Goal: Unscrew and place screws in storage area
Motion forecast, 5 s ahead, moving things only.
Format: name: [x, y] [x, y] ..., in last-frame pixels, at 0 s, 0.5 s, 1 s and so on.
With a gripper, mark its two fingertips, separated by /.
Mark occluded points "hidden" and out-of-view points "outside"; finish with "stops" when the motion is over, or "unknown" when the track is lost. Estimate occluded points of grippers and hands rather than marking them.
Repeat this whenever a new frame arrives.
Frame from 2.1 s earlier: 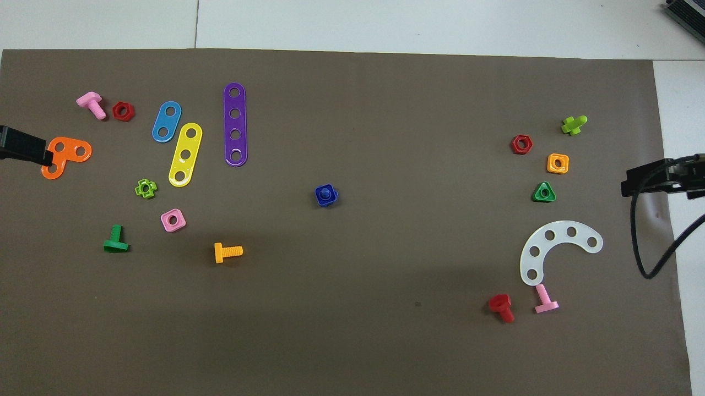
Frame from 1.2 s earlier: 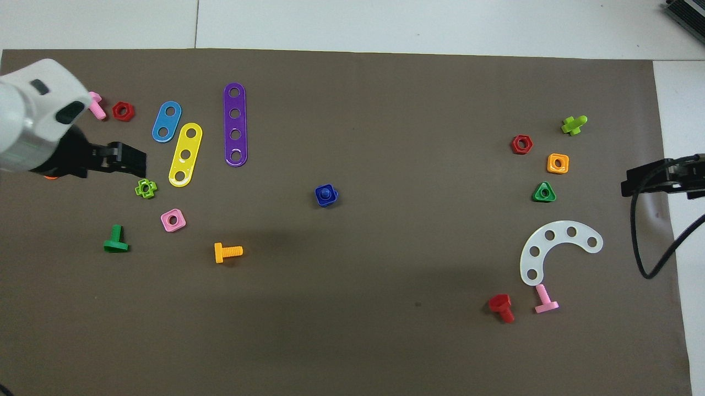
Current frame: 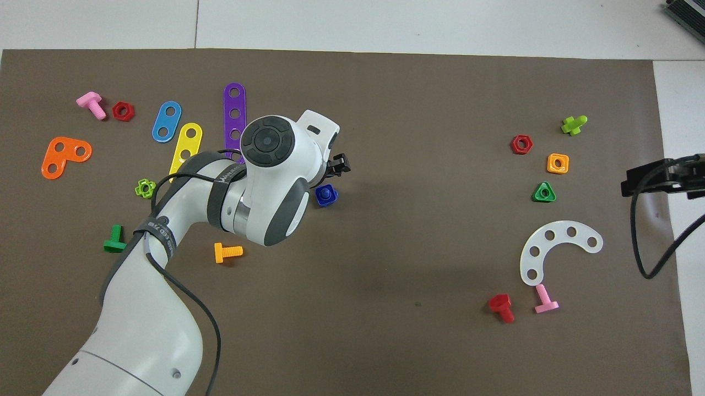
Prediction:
blue square nut: [326, 195] [326, 195] [326, 195] [326, 192] [312, 180] [257, 163] [229, 187] [233, 198] stops
robot's left gripper: [336, 169]/[303, 180] [337, 180]/[310, 188] [337, 188]/[314, 194] [334, 189]/[315, 194] [330, 177]/[310, 182] [264, 157]/[244, 162] [240, 184]/[221, 185] [245, 187]/[207, 189] [146, 163]/[104, 163] [67, 159]/[17, 157] [49, 149]/outside
robot's right gripper: [689, 190]/[627, 188] [689, 190]/[627, 188] [689, 190]/[627, 188] [689, 190]/[627, 188] [689, 190]/[627, 188] [689, 190]/[627, 188] [689, 190]/[627, 188] [655, 183]/[594, 182] [497, 170]/[443, 164] [375, 176]/[330, 169] [336, 181]/[298, 177]

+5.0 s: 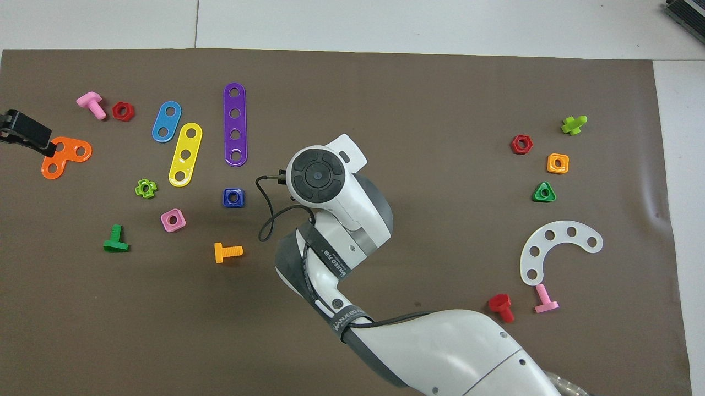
blue triangular-head screw: hidden hidden hidden hidden [435, 146] [501, 179] [498, 190] stops
robot's left gripper: [46, 150]/outside [48, 133]/outside [44, 136]/outside [48, 150]/outside [41, 169]/outside [46, 171]/outside [46, 166]/outside stops
robot's right gripper: [337, 182]/[297, 178] [334, 182]/[310, 180] [334, 184]/[316, 184] [333, 178]/[325, 177] [442, 135]/[434, 135] [508, 170]/[500, 171] [508, 179]/[497, 181] [576, 160]/[534, 159] [659, 199]/[606, 193] outside/[665, 213] outside/[659, 204]

